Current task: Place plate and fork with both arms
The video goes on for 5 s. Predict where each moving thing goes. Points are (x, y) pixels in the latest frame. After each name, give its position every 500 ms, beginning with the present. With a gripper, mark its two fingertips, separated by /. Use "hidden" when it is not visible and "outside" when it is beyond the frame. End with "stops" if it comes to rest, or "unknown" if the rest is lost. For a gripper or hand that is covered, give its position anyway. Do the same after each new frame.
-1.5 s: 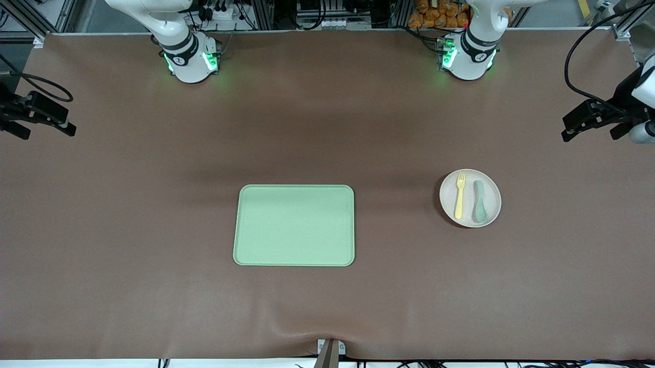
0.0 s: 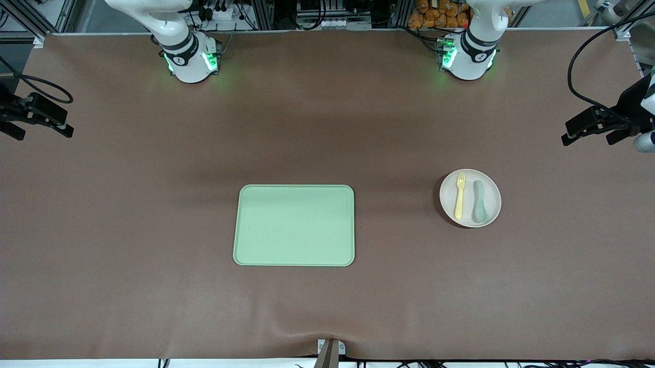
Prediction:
robot's left gripper: (565, 142)/(606, 141) (559, 148)/(597, 146) (552, 160)/(585, 159) (544, 174)/(572, 172) (535, 182)/(561, 181) (525, 190)/(547, 192) (512, 199)/(528, 200) (500, 202)/(511, 203) (496, 201)/(504, 202) (492, 201)/(497, 201) (492, 201)/(493, 201)

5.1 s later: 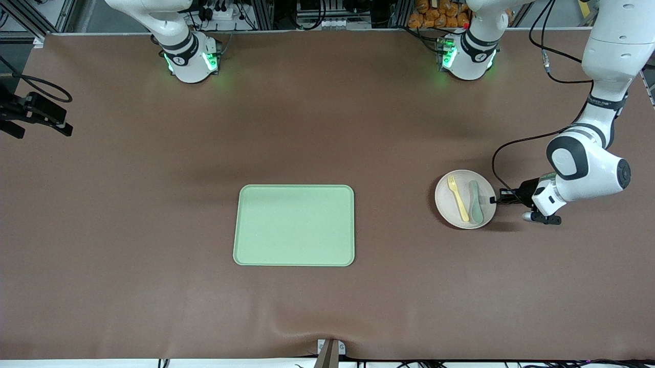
beige round plate: (466, 199) (448, 209) (431, 218) (389, 223) (349, 224) (330, 224) (322, 226) (317, 227) stops
yellow fork: (457, 198) (441, 208) (424, 217) (383, 222) (344, 223) (326, 223) (318, 226) (313, 227) stops
green spoon: (476, 202) (459, 212) (443, 221) (402, 226) (362, 226) (343, 226) (334, 228) (329, 229) stops
robot's left gripper: (491, 201)/(492, 201) (485, 209)/(486, 210) (465, 220)/(466, 220) (418, 223)/(420, 223) (375, 221)/(376, 221) (356, 225)/(357, 225) (350, 226)/(351, 226) (344, 225)/(346, 225) (332, 224)/(348, 225) (334, 225)/(362, 226) (399, 213)/(431, 213)
robot's right gripper: (25, 134)/(70, 132) (24, 137)/(69, 134) (24, 138)/(68, 136) (24, 138)/(69, 136) (24, 139)/(69, 136) (29, 145)/(72, 144) (45, 158)/(85, 157) (79, 171)/(117, 168) (113, 177)/(148, 174) (158, 203)/(192, 196) (198, 233)/(232, 224)

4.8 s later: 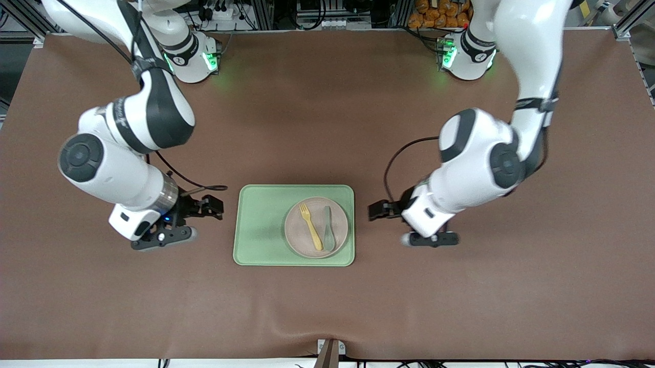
yellow fork: (311, 227) (311, 227) (311, 227) (311, 227) (311, 227) (311, 227) (311, 227) (311, 227) (310, 227) (309, 228) (296, 232)
robot's left gripper: (371, 217)/(401, 218) (450, 201)/(483, 198) (527, 181)/(565, 174) (557, 164)/(597, 156) (557, 155)/(598, 148) (549, 155)/(589, 149) (550, 149)/(590, 144) (548, 149)/(588, 144) stops
robot's right gripper: (186, 224)/(219, 216) (236, 240)/(263, 234) (260, 240)/(284, 235) (279, 236)/(299, 230) (292, 232)/(308, 226) (298, 228)/(313, 223) (301, 227)/(314, 222) (303, 227)/(314, 223) (305, 226)/(312, 224) (307, 226)/(311, 225) (299, 229)/(303, 228)

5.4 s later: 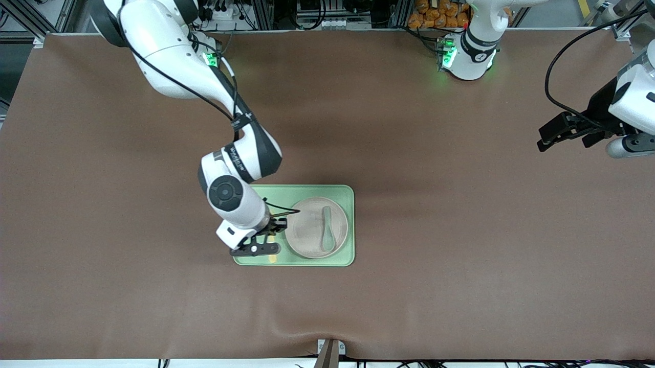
yellow fork: (271, 237) (259, 235) stops
robot's left gripper: (541, 148)/(582, 144) (538, 147)/(579, 144) (540, 148)/(581, 144) (541, 149)/(582, 145) (542, 149)/(583, 145) (542, 149)/(583, 145) (543, 145)/(584, 141) (543, 142)/(585, 140) (551, 140)/(593, 139) (553, 139)/(595, 138) (556, 138)/(599, 137)
robot's right gripper: (269, 233)/(273, 232) (256, 231)/(260, 231) (255, 228)/(262, 228) (238, 223)/(265, 223) (186, 224)/(217, 228) (143, 216)/(176, 219) (95, 189)/(133, 190) (54, 152)/(96, 155) (55, 133)/(96, 136) (32, 129)/(79, 133) (27, 130)/(71, 132)

